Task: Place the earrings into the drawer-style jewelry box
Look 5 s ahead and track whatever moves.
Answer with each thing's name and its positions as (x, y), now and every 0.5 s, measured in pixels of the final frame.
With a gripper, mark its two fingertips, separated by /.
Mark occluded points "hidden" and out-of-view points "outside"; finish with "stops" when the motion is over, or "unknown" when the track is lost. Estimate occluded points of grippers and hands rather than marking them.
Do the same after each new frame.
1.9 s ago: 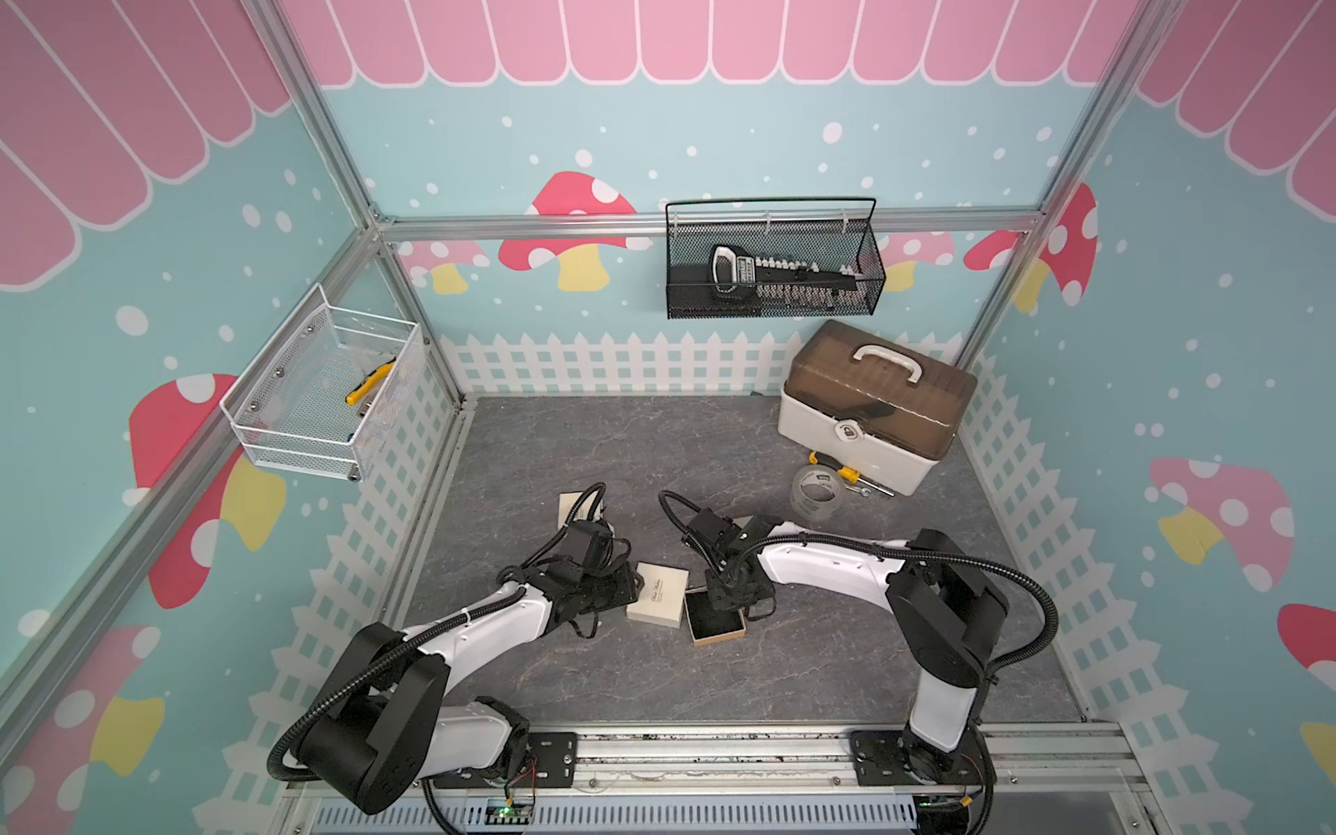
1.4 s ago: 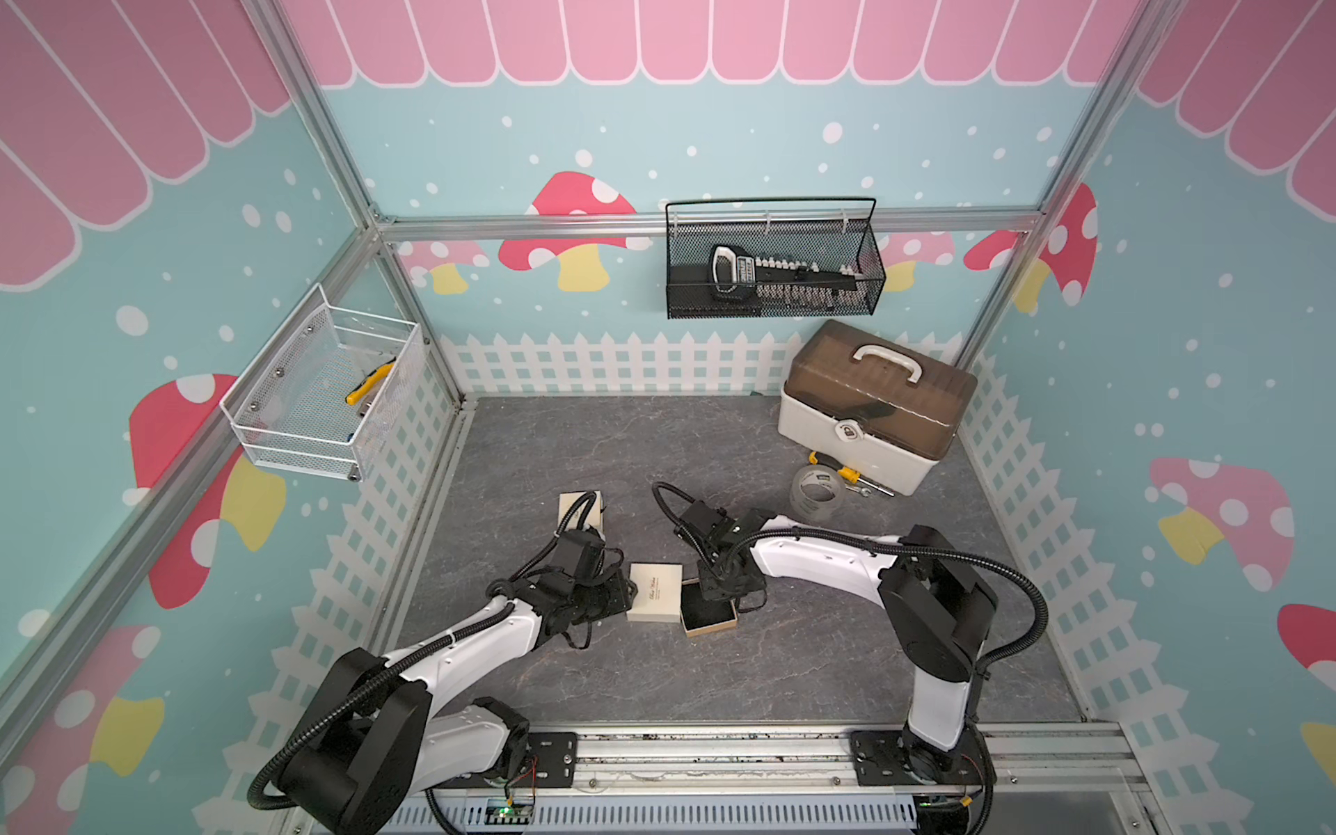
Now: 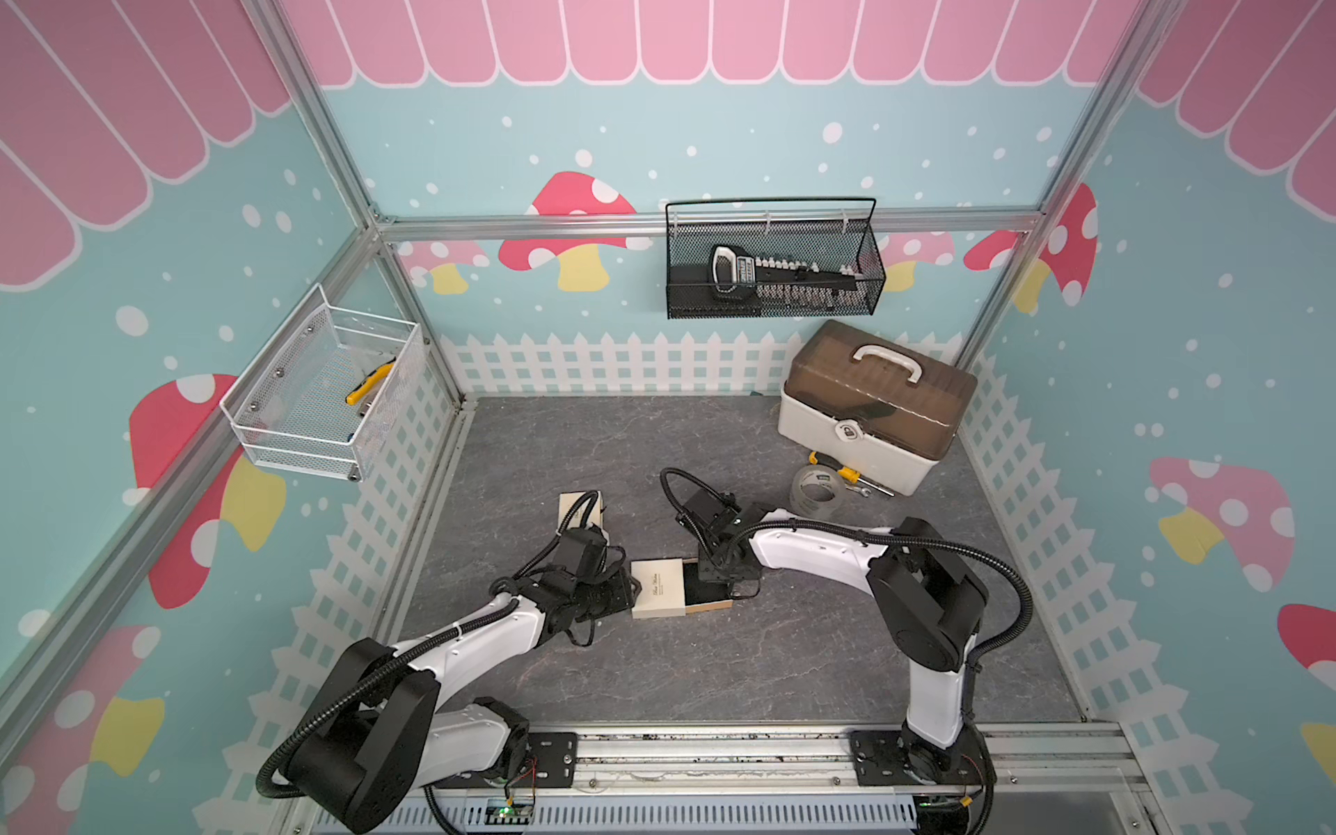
robot's left gripper: (622, 595)/(640, 589) (601, 593)/(636, 582) (645, 575)/(681, 574) (673, 565)/(709, 567) (679, 562)/(714, 566) (708, 550)/(742, 558) (722, 557)/(756, 567) (721, 556)/(755, 566) (714, 557)/(748, 567) (697, 571)/(731, 579) (661, 585)/(693, 585)
robot's right gripper: (724, 568)/(724, 568) (719, 561)/(732, 561) (773, 560)/(784, 560) (777, 544)/(788, 545) (770, 548)/(782, 549) (770, 552)/(781, 553) (771, 555)/(779, 555) (773, 555)/(778, 556) (788, 572)/(792, 572) (777, 585)/(779, 585) (774, 586)/(776, 584)

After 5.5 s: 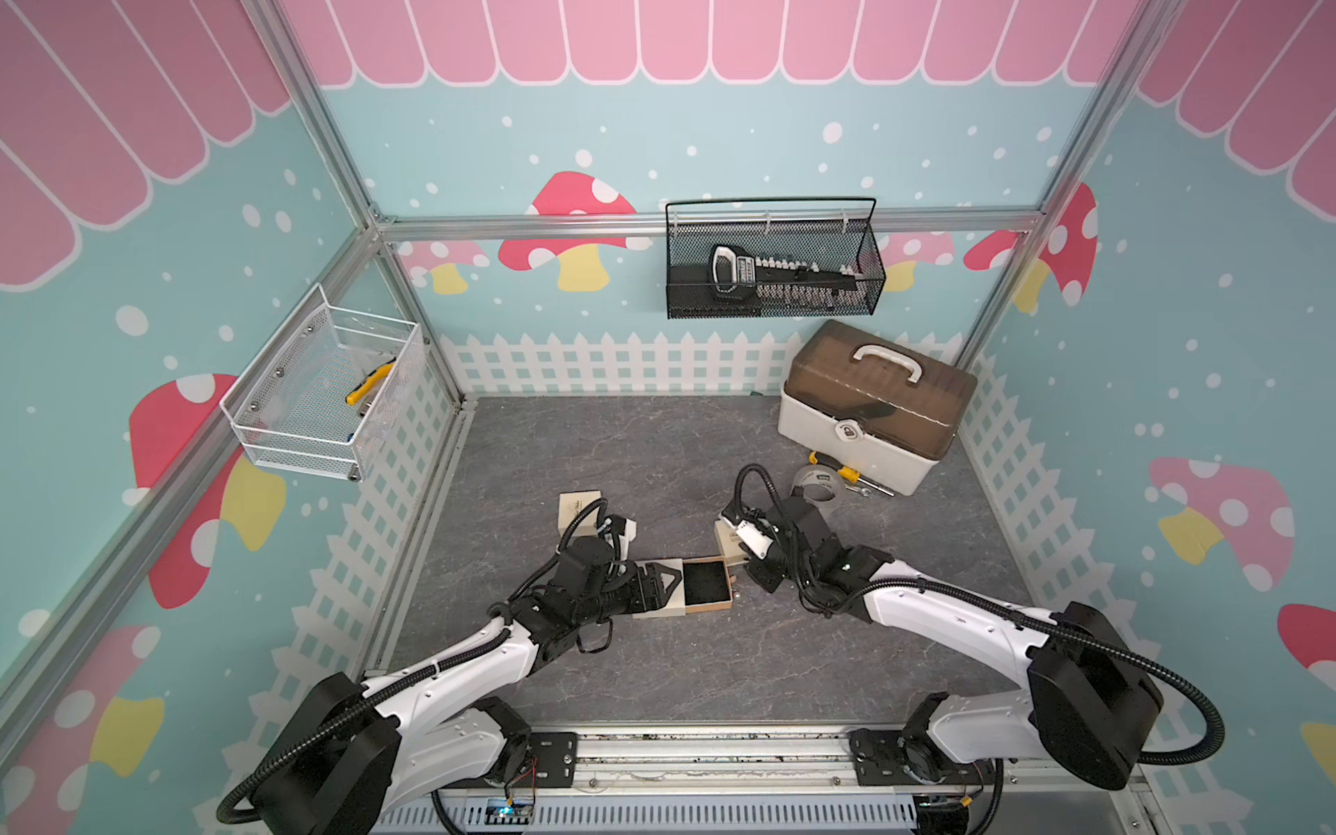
robot's left gripper: (651, 580)/(680, 576) (650, 580)/(673, 576) (658, 573)/(678, 567) (660, 573)/(678, 567) (661, 575)/(680, 569) (662, 575)/(680, 569) (662, 575)/(680, 569) (662, 575)/(680, 570) (672, 583)/(689, 580) (685, 578)/(702, 575) (684, 577)/(701, 575)
robot's right gripper: (742, 544)/(744, 542) (704, 556)/(705, 554) (705, 566)/(705, 564) (704, 569)/(704, 566) (704, 573)/(704, 571) (705, 578)/(705, 576) (705, 582)/(704, 569) (710, 563)/(711, 555) (717, 541)/(717, 540) (714, 561)/(714, 561) (714, 568)/(715, 568)

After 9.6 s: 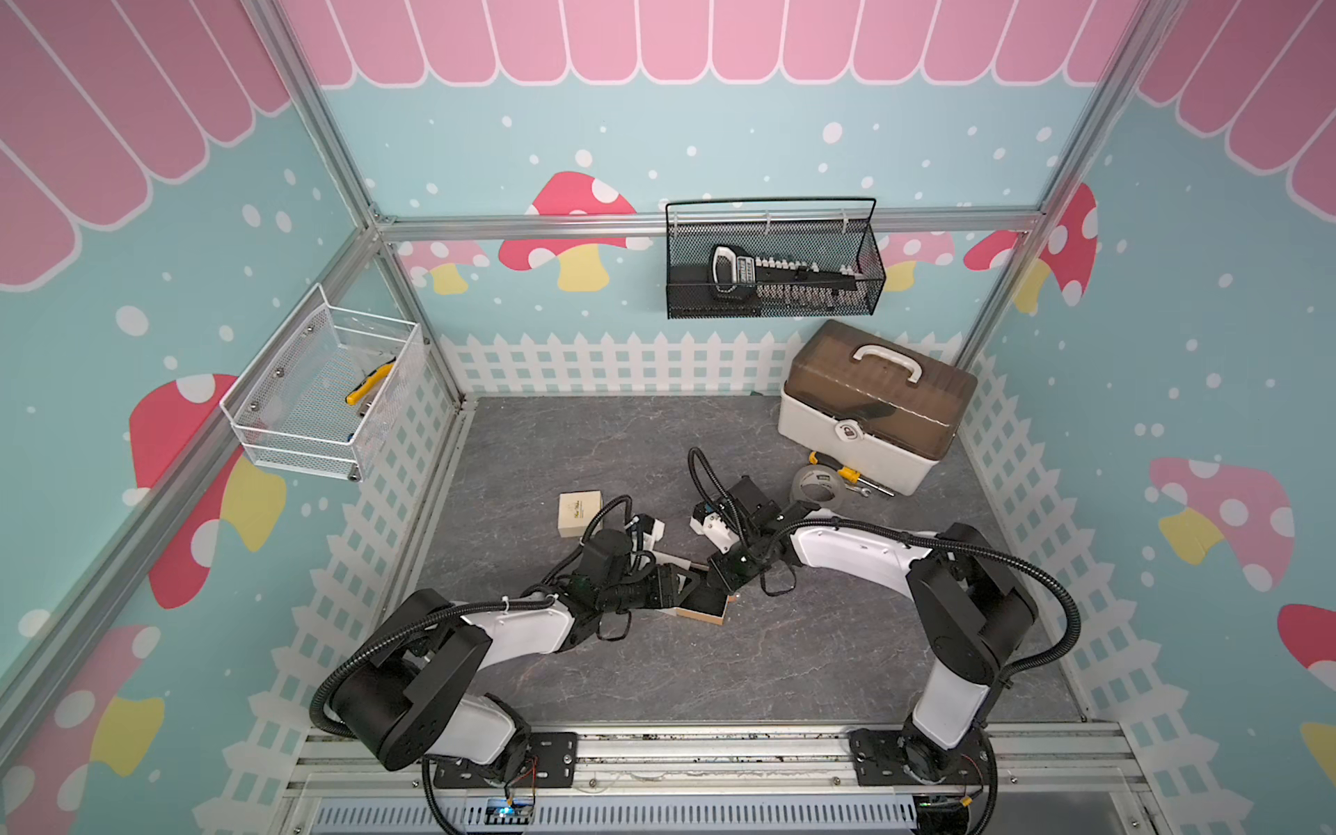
robot's left gripper: (680, 581)/(698, 581) (681, 580)/(699, 580) (679, 576)/(699, 576) (689, 571)/(715, 574) (712, 595)/(739, 602) (717, 585)/(744, 591) (709, 582)/(735, 588) (704, 573)/(730, 577) stops
robot's right gripper: (710, 582)/(713, 580) (708, 586)/(711, 584) (709, 577)/(718, 571) (746, 576)/(758, 572) (744, 593)/(753, 590) (737, 598)/(749, 595) (728, 592)/(740, 588) (732, 592)/(743, 589) stops

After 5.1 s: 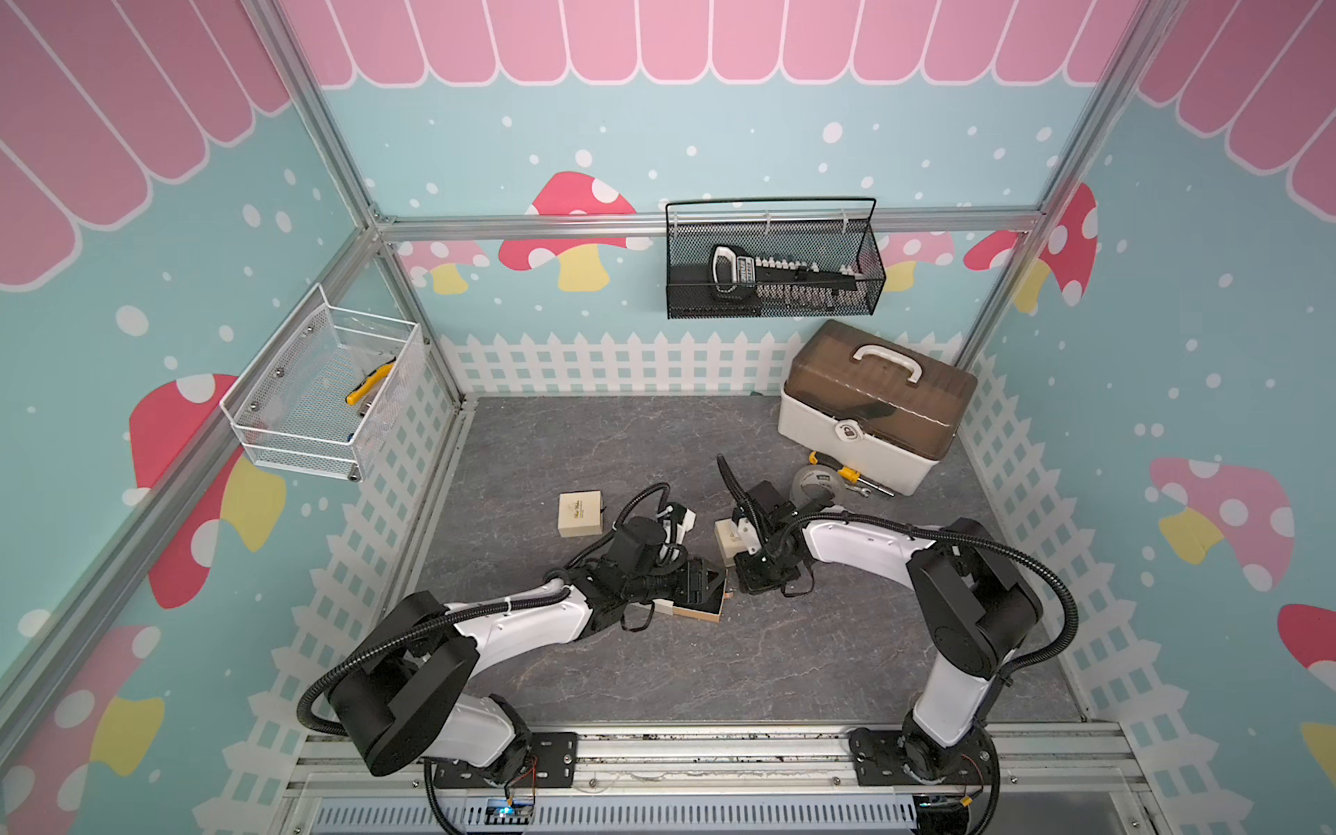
robot's right gripper: (743, 588)/(751, 586) (743, 586)/(755, 583) (737, 574)/(750, 570) (738, 572)/(751, 569) (739, 570)/(751, 568) (741, 572)/(751, 571) (743, 572)/(749, 571) (765, 600)/(771, 598) stops

